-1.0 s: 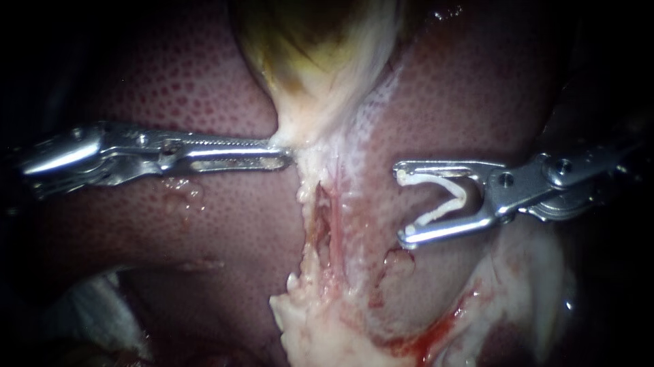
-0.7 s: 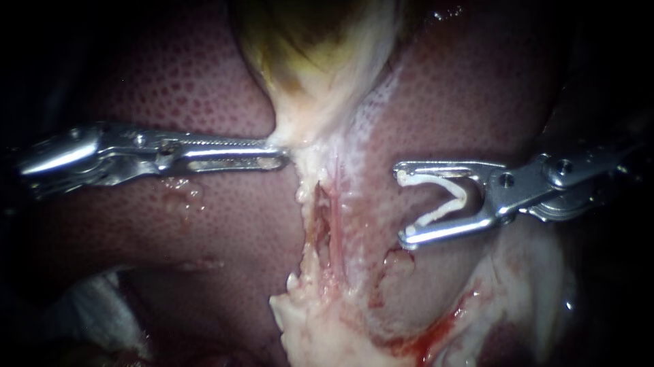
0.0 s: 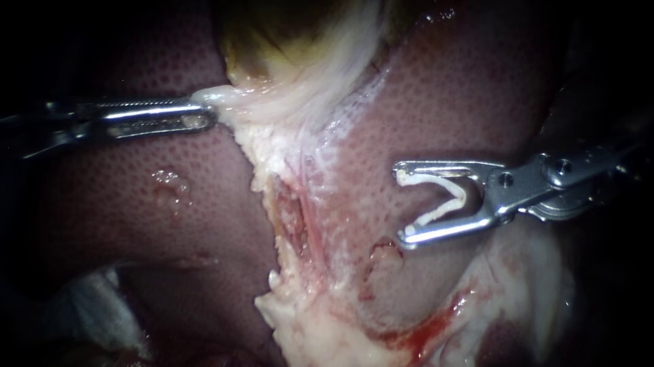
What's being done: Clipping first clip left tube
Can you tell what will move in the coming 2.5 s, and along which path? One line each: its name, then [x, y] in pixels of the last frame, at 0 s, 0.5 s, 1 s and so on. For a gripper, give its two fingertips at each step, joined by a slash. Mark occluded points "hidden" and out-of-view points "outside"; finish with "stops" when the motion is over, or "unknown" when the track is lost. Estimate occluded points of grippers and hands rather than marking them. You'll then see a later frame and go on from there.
white surgical clip: [434, 201] [390, 213] [309, 240] [286, 246] [280, 249] [278, 252]
right gripper: [395, 169]/[400, 241] [354, 182]/[357, 251] [282, 219]/[276, 273] [255, 228]/[253, 281] [248, 233]/[247, 281] [246, 239]/[247, 280]

